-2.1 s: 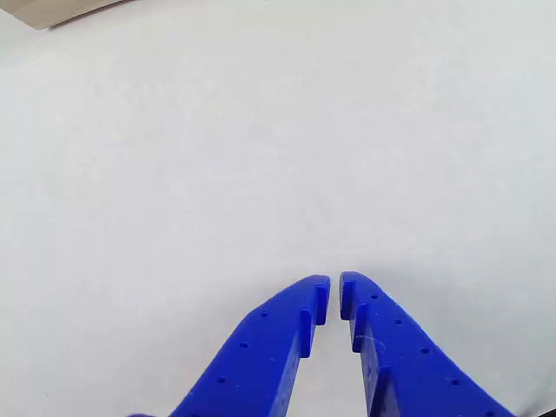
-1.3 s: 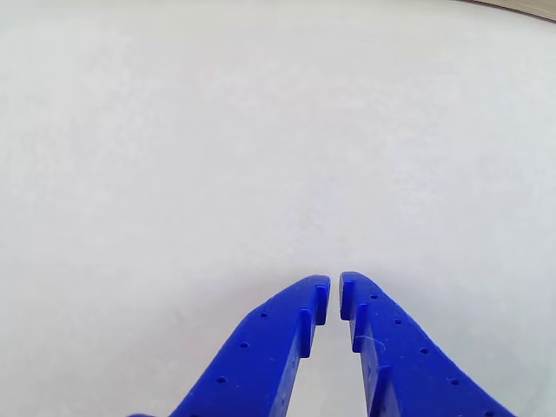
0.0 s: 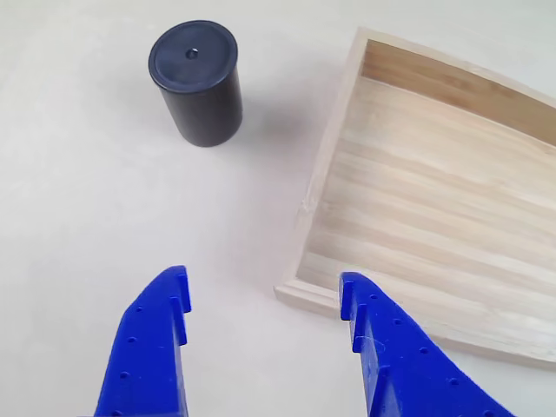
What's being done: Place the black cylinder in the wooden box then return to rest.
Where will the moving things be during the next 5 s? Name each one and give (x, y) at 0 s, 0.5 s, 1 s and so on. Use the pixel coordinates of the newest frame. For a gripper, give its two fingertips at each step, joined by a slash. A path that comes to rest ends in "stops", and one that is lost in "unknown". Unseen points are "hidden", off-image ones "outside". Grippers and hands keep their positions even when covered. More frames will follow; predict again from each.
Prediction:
black cylinder: (199, 83) (206, 142) (223, 187) (235, 223) (230, 240) (225, 248) (230, 264) (253, 291) (262, 307) (271, 307) (271, 307)
blue gripper: (180, 268)/(347, 275) (155, 269)/(347, 275) (147, 270)/(347, 275) (142, 270)/(347, 275) (142, 270)/(347, 275) (142, 271)/(347, 275) (142, 271)/(347, 275) (142, 270)/(347, 275) (166, 269)/(349, 275) (185, 268)/(352, 275) (185, 268)/(352, 275)

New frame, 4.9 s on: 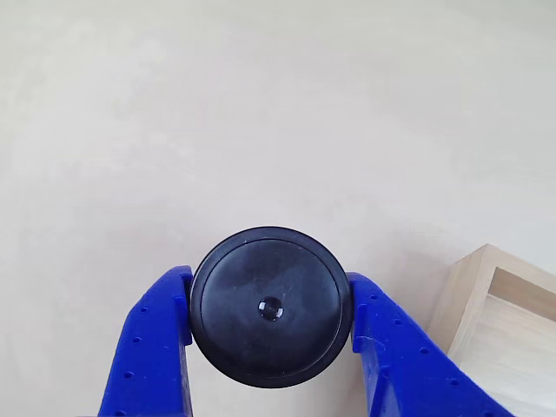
blue gripper: (185, 268)/(352, 275) (185, 268)/(352, 275) (185, 268)/(352, 275) (185, 268)/(352, 275) (185, 268)/(352, 275) (185, 268)/(352, 275) (185, 268)/(352, 275) (185, 268)/(352, 275) (181, 269)/(352, 275) (159, 270)/(350, 275) (138, 271)/(348, 275)

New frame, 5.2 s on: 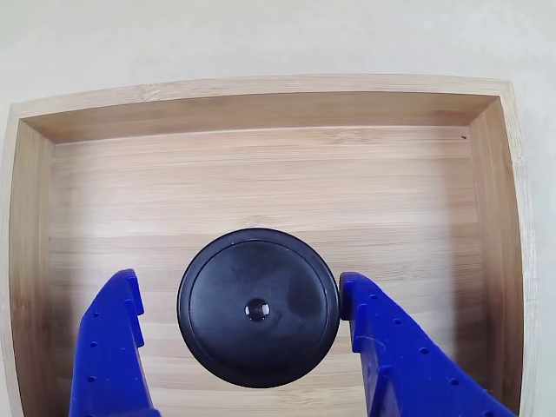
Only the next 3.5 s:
black cylinder: (258, 308) (279, 327) (347, 338) (353, 246) (328, 127) (305, 21) hidden hidden
blue gripper: (129, 272)/(347, 275) (129, 272)/(347, 275) (129, 272)/(347, 275) (167, 268)/(347, 275) (254, 274)/(347, 275) (323, 278)/(347, 275) stops

